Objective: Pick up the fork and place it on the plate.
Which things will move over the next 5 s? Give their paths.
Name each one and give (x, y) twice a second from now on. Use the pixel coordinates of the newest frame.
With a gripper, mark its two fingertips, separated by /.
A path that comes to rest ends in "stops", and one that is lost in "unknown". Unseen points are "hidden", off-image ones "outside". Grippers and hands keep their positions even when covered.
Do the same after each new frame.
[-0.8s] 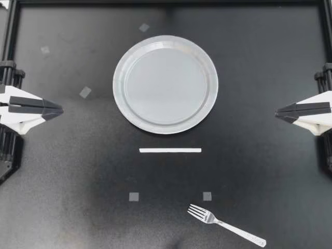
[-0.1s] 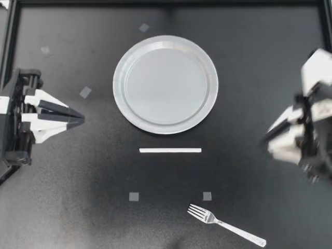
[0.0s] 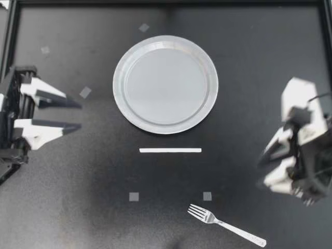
silver fork: (225, 225) (225, 225) (225, 225) (225, 225) (225, 225) (225, 225) (186, 182) (147, 140) (117, 114) (104, 111) (100, 110)
robot's left gripper: (80, 103)/(77, 129) (77, 93)/(74, 127) (77, 97)/(75, 130) (76, 98)/(75, 131) (76, 98)/(75, 131) (76, 99)/(74, 132) (73, 98)/(71, 131) (80, 85)/(78, 124) (105, 92)/(101, 135) (110, 95)/(108, 138) (101, 93)/(99, 137)
robot's right gripper: (258, 184)/(259, 160) (227, 238)/(234, 215) (226, 224)/(235, 203) (217, 236)/(226, 214) (219, 234)/(226, 214) (220, 230)/(225, 218) (196, 215)/(196, 214) (151, 115)/(151, 114) (117, 102)/(117, 100) (100, 109)/(100, 107) (100, 108)/(99, 106)

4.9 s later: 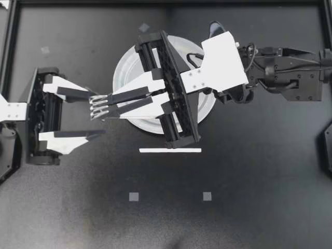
silver fork: (101, 110) (97, 109) (94, 108) (66, 90) (108, 72) (104, 98) (109, 114) (114, 118) (113, 118) (114, 119) (117, 121)
robot's left gripper: (102, 94)/(100, 137) (104, 106)/(102, 127) (100, 113)/(100, 118) (82, 109)/(81, 114) (62, 102)/(62, 106) (69, 125)/(70, 127) (74, 135)/(76, 138) (80, 137)/(82, 139) (80, 138)/(81, 141) (82, 138)/(83, 141) (77, 131)/(89, 150)
robot's right gripper: (100, 108)/(99, 106) (100, 108)/(99, 106) (96, 112)/(94, 105) (120, 133)/(107, 84) (152, 133)/(143, 91) (199, 138)/(192, 98) (193, 144)/(188, 107) (194, 146)/(188, 110) (192, 146)/(187, 111) stops

